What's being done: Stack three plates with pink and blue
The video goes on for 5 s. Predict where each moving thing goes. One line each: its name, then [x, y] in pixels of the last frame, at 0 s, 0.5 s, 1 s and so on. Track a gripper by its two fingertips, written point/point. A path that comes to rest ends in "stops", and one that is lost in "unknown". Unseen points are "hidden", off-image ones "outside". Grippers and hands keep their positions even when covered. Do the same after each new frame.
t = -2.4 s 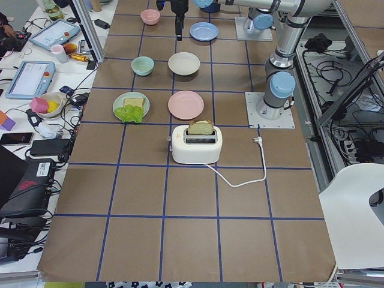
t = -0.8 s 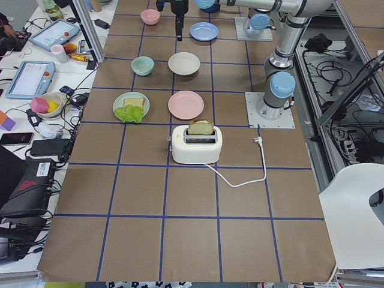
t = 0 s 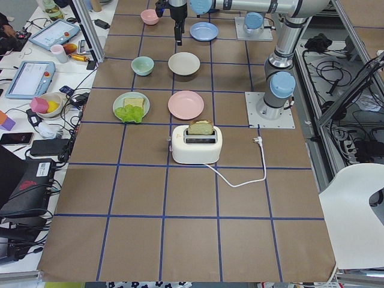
pink plate: [186, 105] [186, 105] [186, 105] [184, 103] [181, 100] [179, 97] [178, 73] [182, 60] [184, 59] [184, 61] [184, 62]
blue plate: [204, 31] [204, 31] [204, 31] [203, 31] [202, 31] [200, 31] [198, 12] [191, 11] [187, 12] [183, 11] [180, 15]
robot's left gripper: [180, 46]/[182, 34] [180, 70]/[182, 59] [184, 93]/[187, 82] [187, 98]/[189, 92] [186, 95]/[186, 94] [180, 83]/[181, 82] [180, 58]/[180, 57] [185, 46]/[185, 46] [186, 49]/[187, 48] [183, 47]/[184, 42] [180, 41]/[182, 32]
robot's right gripper: [198, 19]/[199, 12] [203, 27]/[203, 20] [205, 29]/[205, 23] [204, 28]/[204, 26] [202, 27]/[202, 27] [200, 24]/[200, 24] [196, 15]/[196, 15] [190, 5]/[190, 5] [187, 3]/[187, 2] [185, 1]/[185, 1] [183, 7]/[184, 7]

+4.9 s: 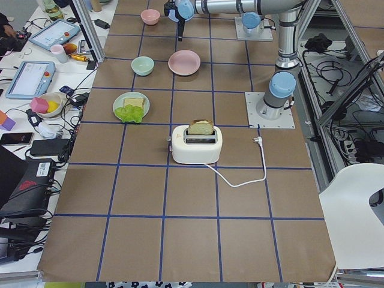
blue plate: [181, 11] [178, 27] [176, 43] [178, 48] [180, 53] [182, 58] [183, 60] stops
robot's right gripper: [184, 5]/[184, 4] [182, 18]/[182, 18] [182, 36]/[182, 35] [185, 44]/[185, 44] [187, 47]/[188, 46] [188, 49]/[188, 48] [179, 44]/[182, 39] [165, 19]/[168, 11] outside outside outside

